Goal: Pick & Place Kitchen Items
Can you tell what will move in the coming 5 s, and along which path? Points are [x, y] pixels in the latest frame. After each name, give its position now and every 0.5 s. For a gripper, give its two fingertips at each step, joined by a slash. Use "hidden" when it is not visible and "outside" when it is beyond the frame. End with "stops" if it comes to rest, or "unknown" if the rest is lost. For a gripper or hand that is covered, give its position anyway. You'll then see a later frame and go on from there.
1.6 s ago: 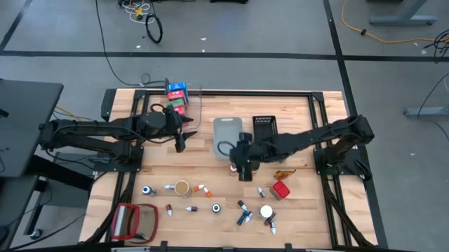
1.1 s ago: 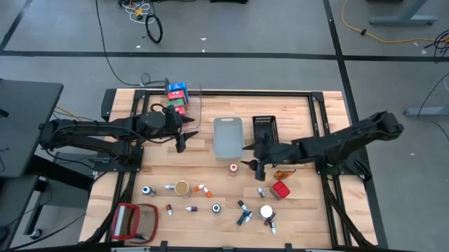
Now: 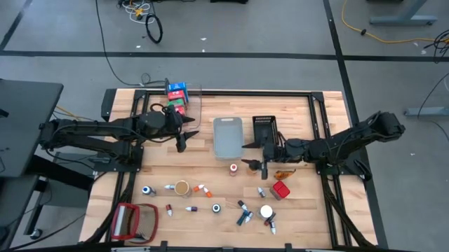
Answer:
red bottle with white cap: [233, 169] [233, 169] [233, 169] [233, 169] [232, 168] [239, 155] [255, 128] [258, 123] [256, 121] [253, 123] [251, 124]
robot's right gripper: [241, 160]/[242, 147] [232, 170]/[232, 159] [232, 169]/[233, 159] [232, 170]/[232, 164] [230, 169]/[230, 166] [231, 162]/[231, 160] [260, 121]/[261, 119] [258, 116]/[259, 115] [259, 116]/[260, 115] [253, 119]/[254, 118] [250, 122]/[253, 118]

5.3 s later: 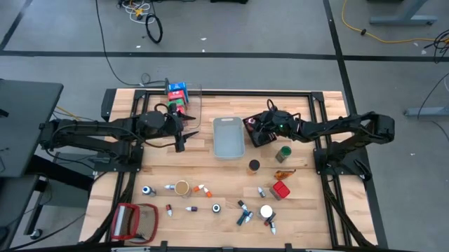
robot's left gripper: [196, 119]/[198, 132] [196, 119]/[198, 132] [196, 119]/[198, 132] [196, 119]/[198, 132] [198, 112]/[202, 125] [200, 119]/[201, 133] [170, 150]/[173, 162] [148, 173]/[157, 183] [143, 184]/[152, 193] [140, 187]/[148, 196] [143, 188]/[151, 197]
robot's right gripper: [248, 124]/[252, 118] [248, 124]/[252, 118] [247, 125]/[251, 118] [245, 121]/[250, 111] [245, 116]/[249, 105] [244, 115]/[248, 104] [243, 119]/[246, 108] stops

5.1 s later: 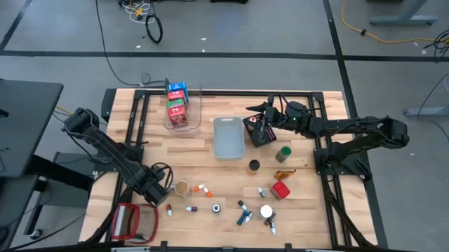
blue bottle with white cap: hidden hidden hidden [187, 147] [194, 142] [202, 140] [209, 141] [215, 141] stops
robot's left gripper: [144, 189]/[150, 196] [146, 191]/[151, 198] [150, 171]/[155, 177] [167, 149]/[171, 156] [187, 136]/[188, 145] [197, 137]/[197, 146] [208, 136]/[205, 145] [208, 135]/[206, 144] stops
robot's right gripper: [243, 120]/[246, 108] [243, 120]/[246, 108] [242, 127]/[242, 114] [225, 137]/[224, 125] [207, 147]/[205, 136] [204, 143]/[204, 131] [205, 145]/[205, 133] [207, 145]/[207, 134] [209, 145]/[210, 133] [209, 144]/[209, 136] [210, 144]/[211, 137]

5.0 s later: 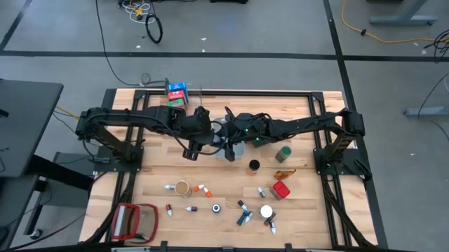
blue bottle with white cap: [216, 140] [215, 133] [221, 129] [223, 133] [224, 136] [225, 135] [221, 135] stops
robot's left gripper: [210, 133]/[207, 144] [205, 119]/[204, 133] [195, 116]/[197, 131] [207, 131]/[208, 145] [219, 131]/[221, 144] [221, 131]/[221, 144] [221, 130]/[222, 143] stops
robot's right gripper: [210, 144]/[211, 137] [214, 140]/[215, 132] [222, 132]/[223, 124] [220, 136]/[221, 128] [216, 145]/[216, 137] [215, 143]/[215, 135] [210, 140]/[211, 132] [210, 140]/[210, 132] [211, 142]/[211, 130] [221, 138]/[223, 124] [224, 139]/[226, 125]

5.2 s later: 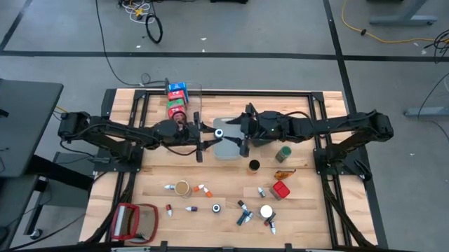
blue bottle with white cap: [219, 134] [219, 134] [219, 133] [219, 133] [219, 133] [223, 135] [254, 120] [259, 122] stops
robot's right gripper: [224, 136]/[226, 123] [220, 138]/[221, 123] [215, 138]/[216, 123] [215, 133]/[216, 124] [216, 134]/[216, 127] [220, 134]/[222, 128] [248, 116]/[253, 111] [255, 119]/[259, 115] [256, 121]/[260, 117] [258, 119]/[262, 116] [254, 121]/[258, 118]

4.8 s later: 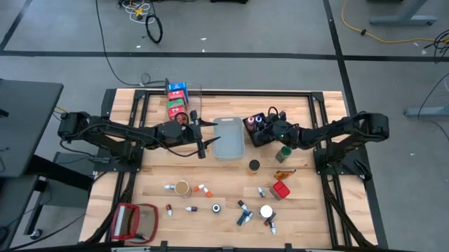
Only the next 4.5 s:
robot's right gripper: [255, 120]/[259, 117] [253, 119]/[257, 116] [253, 119]/[257, 116] [252, 119]/[257, 116] [254, 115]/[259, 111] [250, 115]/[255, 109] [256, 122]/[262, 114] [259, 132]/[263, 125] [255, 131]/[261, 122] [254, 132]/[258, 125]

